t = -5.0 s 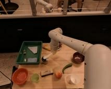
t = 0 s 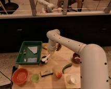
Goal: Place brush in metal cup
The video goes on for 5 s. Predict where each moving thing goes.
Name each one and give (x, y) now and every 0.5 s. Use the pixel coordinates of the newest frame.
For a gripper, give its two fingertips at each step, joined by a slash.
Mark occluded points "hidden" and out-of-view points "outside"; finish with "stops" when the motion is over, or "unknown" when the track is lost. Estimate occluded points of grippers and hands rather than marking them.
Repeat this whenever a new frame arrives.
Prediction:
white dish brush with black bristles: (48, 56) (48, 57) (48, 57) (48, 57) (48, 58) (48, 58) (48, 58) (48, 58) (47, 59) (44, 60) (43, 60)
robot's right gripper: (52, 57)/(48, 55) (52, 57)/(49, 55) (53, 57)/(49, 55) (53, 57)/(49, 55) (53, 57)/(49, 55) (53, 57)/(50, 55) (53, 57)/(50, 56) (52, 57)/(51, 56) (49, 57)/(48, 56) (46, 57)/(45, 57) (46, 58)/(42, 57)

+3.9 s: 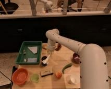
white dish brush with black bristles: (48, 59) (44, 59) (43, 60) (44, 60) (46, 64) (50, 64) (56, 66) stops
orange-red peach: (58, 75) (58, 75) (58, 75) (58, 75) (58, 75) (58, 75) (64, 79) hidden hidden hidden hidden
robot's right gripper: (50, 57)/(49, 56) (47, 57)/(46, 57) (46, 58)/(43, 57) (50, 58)/(41, 56) (52, 58)/(41, 55) (52, 58)/(41, 54) (52, 57)/(41, 54) (51, 57)/(41, 54) (51, 56)/(40, 53) stops

